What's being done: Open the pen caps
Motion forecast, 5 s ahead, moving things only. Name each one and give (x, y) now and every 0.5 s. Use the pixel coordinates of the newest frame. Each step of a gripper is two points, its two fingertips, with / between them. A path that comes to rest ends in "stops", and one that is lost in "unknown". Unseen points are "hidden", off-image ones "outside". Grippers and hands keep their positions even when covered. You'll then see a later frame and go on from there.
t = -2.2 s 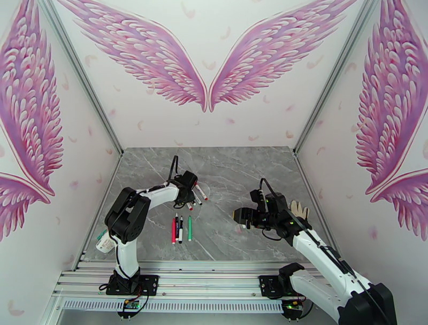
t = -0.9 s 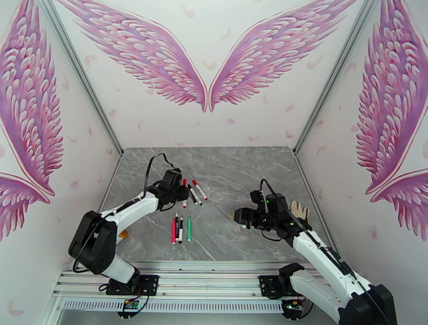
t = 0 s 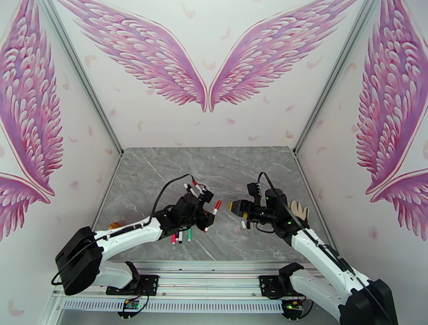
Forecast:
white marker with red end: (211, 219) (215, 221) (219, 223) (220, 224) (220, 224) (221, 224) (221, 224) (224, 223) (224, 225) (217, 232) (207, 223)
red pen cap: (218, 205) (223, 207) (226, 209) (227, 210) (227, 210) (228, 210) (229, 211) (233, 210) (233, 210) hidden hidden
left gripper: (211, 216)/(215, 219) (215, 219)/(218, 222) (219, 220)/(221, 223) (220, 220)/(222, 224) (221, 220)/(223, 224) (222, 220)/(224, 224) (223, 221)/(225, 225) (226, 220)/(228, 224) (226, 222)/(228, 226) (219, 228)/(221, 232) (208, 220)/(211, 223)
right gripper: (230, 205)/(245, 216) (223, 204)/(237, 213) (222, 205)/(230, 212) (223, 207)/(228, 211) (223, 207)/(228, 211) (224, 207)/(229, 212) (225, 207)/(230, 212) (230, 206)/(234, 211) (232, 204)/(236, 208) (242, 198)/(246, 202) (249, 209)/(253, 213)

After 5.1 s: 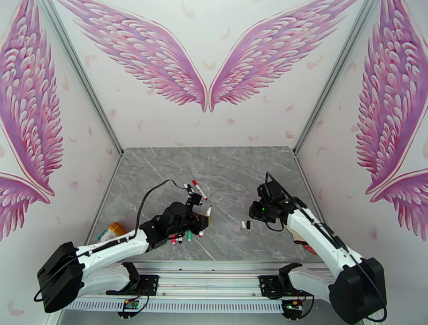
white marker with red end: (205, 221) (203, 221) (202, 219) (201, 218) (200, 219) (197, 222) (195, 225) stops
left gripper: (206, 218)/(209, 221) (203, 217)/(207, 219) (202, 215)/(206, 218) (201, 214)/(204, 216) (199, 216)/(203, 217) (197, 220)/(201, 221) (194, 225)/(198, 225) (191, 227)/(198, 227) (189, 224)/(199, 224) (187, 207)/(197, 206) (187, 199)/(196, 197)
right gripper: (250, 211)/(254, 215) (255, 219)/(260, 220) (255, 220)/(260, 221) (254, 222)/(259, 223) (252, 222)/(259, 224) (247, 218)/(256, 222) (242, 213)/(253, 220) (239, 211)/(251, 219) stops

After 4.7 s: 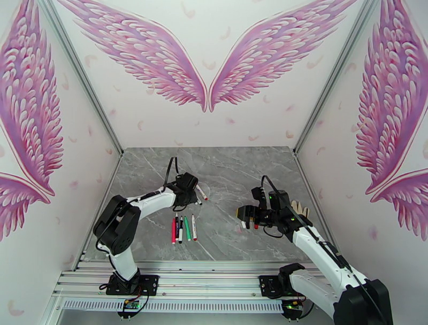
black pen with white ends: (191, 195) (191, 195) (188, 195) (186, 196) (184, 196) (177, 199) (185, 205) (198, 215) (211, 221) (216, 221) (217, 222)
white pen cap: hidden hidden hidden hidden hidden hidden (191, 193) (204, 201) (218, 207) hidden hidden
left gripper: (187, 201)/(195, 199) (188, 198)/(196, 195) (186, 198)/(193, 195) (184, 197)/(190, 195) (182, 197)/(187, 195) (176, 199)/(181, 198) (184, 205)/(188, 206) (198, 214)/(201, 216) (210, 219)/(213, 222) (216, 218)/(218, 222) (218, 219)/(220, 222)
right gripper: (237, 211)/(250, 220) (237, 211)/(250, 220) (237, 211)/(250, 220) (237, 211)/(250, 220) (237, 211)/(250, 220) (237, 212)/(250, 221) (232, 211)/(246, 221) (227, 206)/(241, 216) (221, 202)/(236, 212) (218, 202)/(229, 210) (219, 203)/(225, 208)

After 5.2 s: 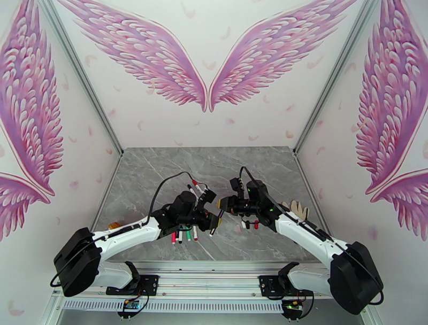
black pen with white ends: (217, 221) (217, 222) (218, 220) (219, 224) (215, 222) (209, 218) (205, 217) (205, 220) stops
left gripper: (219, 219)/(221, 222) (221, 218)/(223, 222) (221, 218)/(223, 222) (222, 221)/(224, 225) (218, 220)/(220, 223) (212, 216)/(215, 219) (208, 215)/(211, 218) (207, 218)/(211, 220) stops
right gripper: (219, 203)/(224, 207) (219, 203)/(223, 207) (220, 203)/(225, 207) (225, 197)/(229, 201) (234, 195)/(238, 199) (246, 204)/(250, 208) (257, 216)/(261, 219) (259, 221)/(263, 223) (258, 222)/(262, 223) (257, 222)/(263, 224) (254, 219)/(262, 223)

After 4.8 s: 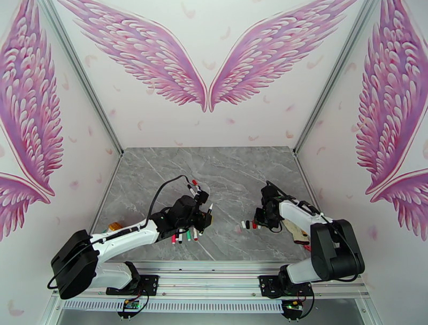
black pen with white ends: (207, 219) (202, 224) (202, 225) (201, 226) (200, 226) stops
left gripper: (208, 217)/(211, 219) (201, 223)/(206, 224) (200, 225)/(205, 226) (198, 225)/(204, 225) (195, 215)/(202, 214) (192, 205)/(201, 203) (191, 198)/(200, 196) (190, 196)/(198, 194) (186, 195)/(192, 194) (185, 194)/(190, 193) (188, 191)/(193, 192)
right gripper: (256, 222)/(263, 224) (250, 215)/(259, 221) (242, 213)/(255, 221) (235, 212)/(251, 221) (235, 212)/(250, 222) (235, 213)/(250, 222) (235, 213)/(250, 222) (236, 213)/(250, 222) (236, 213)/(251, 222) (236, 211)/(251, 221) (237, 206)/(250, 217)

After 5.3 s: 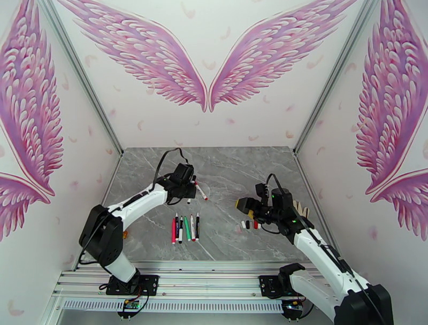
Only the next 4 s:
white marker with black cap: (192, 187) (217, 205) (226, 210) stops
left gripper: (189, 190)/(194, 191) (215, 204)/(218, 207) (223, 210)/(226, 215) (225, 210)/(227, 215) (225, 212)/(227, 216) (226, 214)/(227, 219) (227, 214)/(228, 219) (227, 209)/(229, 214) (227, 207)/(229, 212)
right gripper: (237, 203)/(250, 215) (234, 194)/(246, 206) (231, 194)/(241, 204) (230, 195)/(236, 200) (230, 195)/(234, 199) (228, 194)/(232, 198) stops

